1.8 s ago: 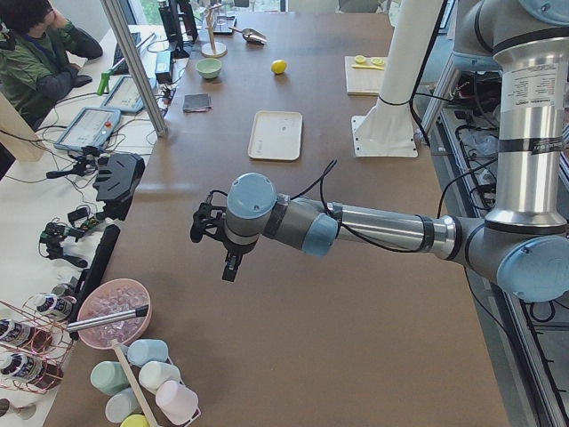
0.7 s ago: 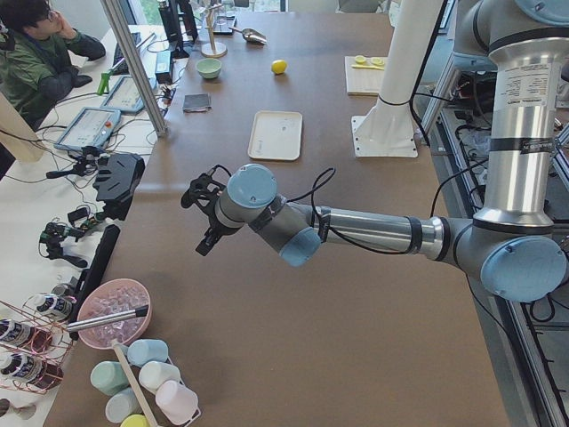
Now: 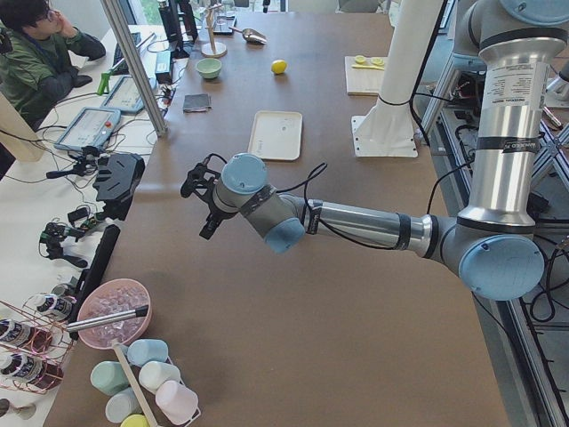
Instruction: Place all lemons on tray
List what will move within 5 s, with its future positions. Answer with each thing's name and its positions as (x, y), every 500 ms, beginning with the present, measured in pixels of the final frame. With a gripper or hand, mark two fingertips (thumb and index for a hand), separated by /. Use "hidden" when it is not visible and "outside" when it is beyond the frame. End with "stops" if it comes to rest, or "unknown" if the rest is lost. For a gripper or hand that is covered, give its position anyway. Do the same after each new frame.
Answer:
yellow lemon: (279, 67) (279, 67) (279, 67) (279, 67) (279, 67) (278, 67) (277, 68) (272, 69) (274, 88) (277, 109) (277, 113)
robot's left gripper: (206, 231)/(223, 206) (214, 225)/(230, 201) (215, 225)/(231, 201) (215, 225)/(231, 201) (216, 225)/(232, 201) (216, 225)/(232, 201) (216, 226)/(232, 202) (217, 228)/(233, 204) stops
robot's right gripper: (266, 13)/(266, 7) (269, 47)/(265, 38) (271, 56)/(267, 47) (278, 62)/(273, 54) (282, 68)/(277, 59) (283, 71)/(278, 63) (280, 73)/(276, 67) (272, 73)/(271, 66) (275, 100)/(278, 94) (275, 115)/(278, 107) (275, 119)/(278, 110)

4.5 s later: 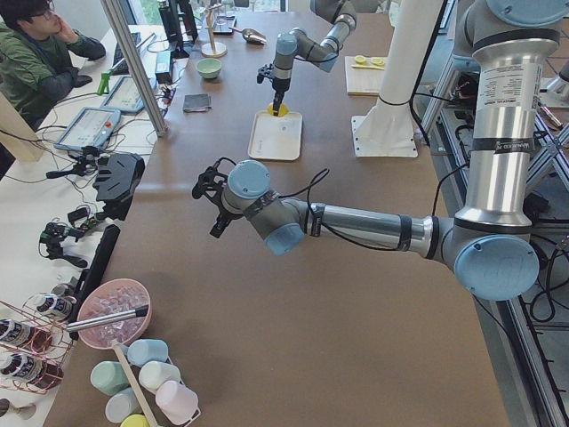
hand on the right: (53, 28)/(53, 17) (53, 28)/(54, 16) (53, 28)/(54, 16) (53, 27)/(54, 15) (53, 26)/(53, 15) (52, 25)/(52, 14) (52, 25)/(52, 13) (52, 25)/(52, 13) (54, 14)/(55, 5) (57, 8)/(56, 1) (59, 7)/(57, 0)
robot's left gripper: (217, 230)/(233, 205) (218, 231)/(234, 206) (226, 227)/(238, 201) (253, 223)/(265, 199) (282, 228)/(288, 204) (295, 216)/(298, 193) (300, 220)/(300, 198) (298, 225)/(297, 204) (294, 223)/(293, 202) (288, 228)/(292, 209) (285, 221)/(288, 201)
robot's right gripper: (275, 115)/(278, 108) (275, 119)/(278, 110) (263, 105)/(267, 94) (260, 81)/(262, 72) (258, 71)/(260, 62) stops

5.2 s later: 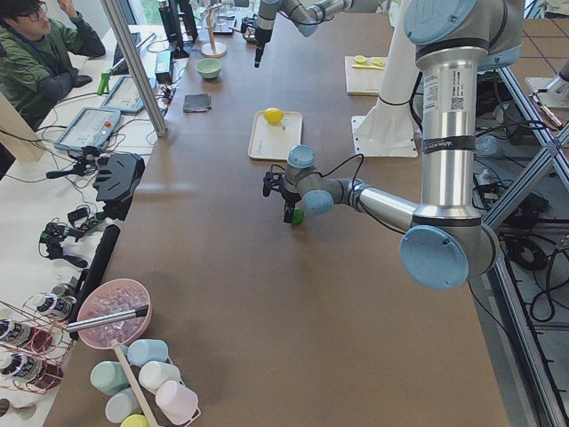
green lime: (295, 216) (295, 216) (295, 216) (295, 216) (294, 213) (287, 192) (281, 172) (277, 153) (275, 141) (278, 143) (281, 145)
hand on the right: (60, 6)/(58, 0) (56, 13)/(54, 6) (52, 20)/(50, 11) (49, 25)/(47, 16) (49, 25)/(46, 17) (48, 25)/(46, 18) (48, 26)/(46, 19) stops
robot's left gripper: (286, 222)/(289, 203) (288, 225)/(291, 205) (290, 225)/(293, 206) (294, 226)/(297, 207) (295, 224)/(297, 211) (292, 208)/(295, 195) (275, 172)/(279, 160) (270, 153)/(272, 140) (276, 149)/(278, 137) (279, 151)/(282, 140) (279, 148)/(282, 134)

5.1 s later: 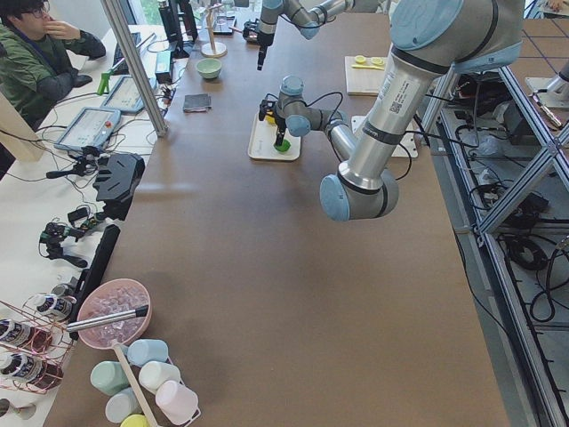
green-handled reacher stick: (123, 62) (123, 62) (123, 62) (123, 62) (123, 62) (121, 60) (118, 57) (116, 55) (101, 46) (84, 37) (77, 36)
hand on the left: (74, 68)/(79, 70) (74, 68)/(79, 70) (74, 68)/(79, 70) (73, 67)/(78, 70) (70, 63)/(75, 68) (77, 64)/(82, 69) (85, 66)/(91, 71) (93, 67)/(99, 73) (89, 63)/(97, 68) (83, 58)/(94, 62) (80, 62)/(89, 61)
hand on the right: (47, 29)/(44, 22) (47, 29)/(44, 23) (47, 29)/(44, 23) (46, 29)/(43, 22) (42, 25)/(40, 18) (40, 24)/(37, 16) (38, 23)/(35, 15) (37, 21)/(33, 14) (39, 22)/(35, 15) (41, 23)/(37, 17) (46, 28)/(42, 27)
robot's left gripper: (278, 147)/(281, 132) (264, 145)/(268, 128) (242, 167)/(252, 152) (231, 207)/(244, 190) (225, 259)/(235, 233) (242, 290)/(250, 260) (258, 303)/(263, 271) (267, 301)/(272, 269) stops
robot's right gripper: (259, 70)/(262, 60) (257, 60)/(259, 51) (266, 30)/(264, 21) (291, 10)/(288, 2) (298, 10)/(295, 3) stops

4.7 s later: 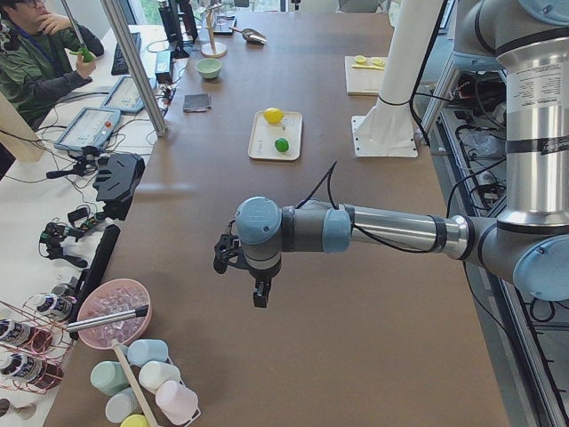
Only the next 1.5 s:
hand on the right: (42, 23)/(37, 18) (48, 30)/(44, 32) (50, 31)/(44, 35) (51, 32)/(44, 37)

